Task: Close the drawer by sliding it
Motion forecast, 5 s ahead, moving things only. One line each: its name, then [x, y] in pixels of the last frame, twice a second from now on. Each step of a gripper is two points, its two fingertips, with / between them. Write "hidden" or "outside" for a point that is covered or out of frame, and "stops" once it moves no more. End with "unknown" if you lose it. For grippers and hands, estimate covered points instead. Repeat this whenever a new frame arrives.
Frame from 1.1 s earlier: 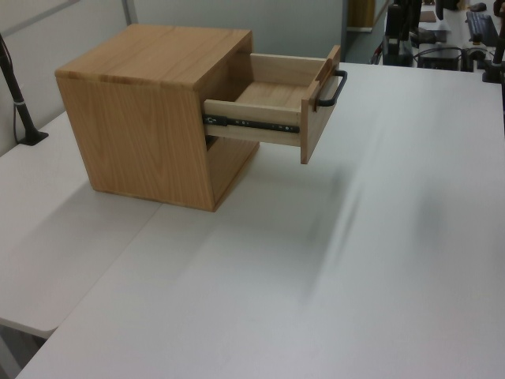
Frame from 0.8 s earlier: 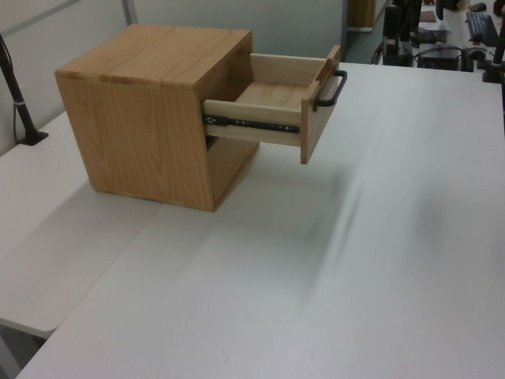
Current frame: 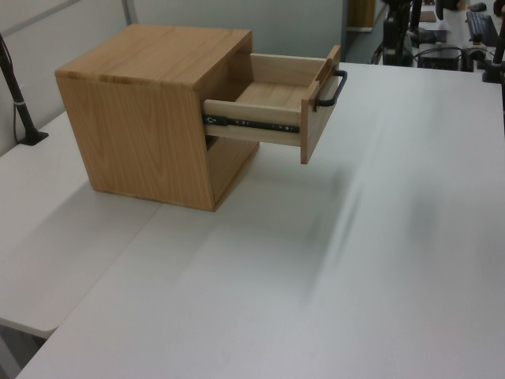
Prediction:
wooden drawer with black handle: [280, 101] [280, 101] [271, 100] [269, 99] [269, 99] [269, 99] [269, 99] [269, 99] [259, 99] stops
gripper: [398, 53]/[392, 63] [360, 92]/[359, 92] [347, 95]/[347, 95] [347, 95]/[347, 95] [346, 96]/[346, 96] [353, 77]/[352, 77] [352, 80]/[351, 80] [347, 90]/[347, 90] [336, 95]/[336, 95] stops

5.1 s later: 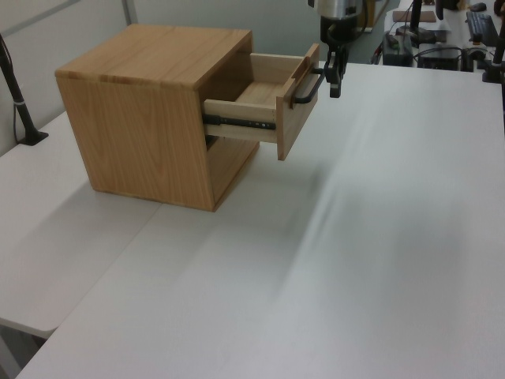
wooden drawer with black handle: [259, 99] [259, 99] [259, 99] [259, 99] [259, 99] [254, 98] [236, 96] [203, 93] [191, 92] stops
gripper: [335, 97]/[335, 97] [356, 66]/[352, 72] [363, 66]/[356, 77] [366, 63]/[357, 78] [363, 74]/[358, 82] [336, 92]/[336, 92] [298, 98]/[298, 98] [260, 93]/[260, 93] [248, 90]/[247, 90] [281, 78]/[279, 80] [368, 49]/[356, 61]

